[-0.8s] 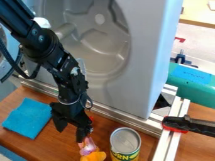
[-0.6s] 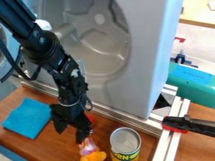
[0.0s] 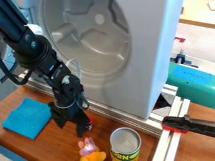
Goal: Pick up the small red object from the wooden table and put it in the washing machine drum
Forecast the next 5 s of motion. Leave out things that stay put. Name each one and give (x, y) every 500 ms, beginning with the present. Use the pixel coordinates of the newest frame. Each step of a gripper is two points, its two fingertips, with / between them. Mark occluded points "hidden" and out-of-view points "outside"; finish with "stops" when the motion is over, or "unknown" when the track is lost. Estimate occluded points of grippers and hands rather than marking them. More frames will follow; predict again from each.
red toy strawberry: (85, 123) (85, 123) (84, 124) (83, 125) (74, 116) (74, 90) (81, 71) (88, 56) (92, 52) (94, 54) (91, 54)
black robot gripper: (61, 127)/(80, 136) (66, 124)/(85, 132) (72, 125)/(90, 132) (74, 130)/(89, 136) (65, 122)/(82, 127) (66, 96)/(84, 99) (74, 77)/(90, 79) (81, 62)/(97, 63) (85, 58)/(100, 59) (86, 60)/(102, 61) (80, 67)/(97, 70)

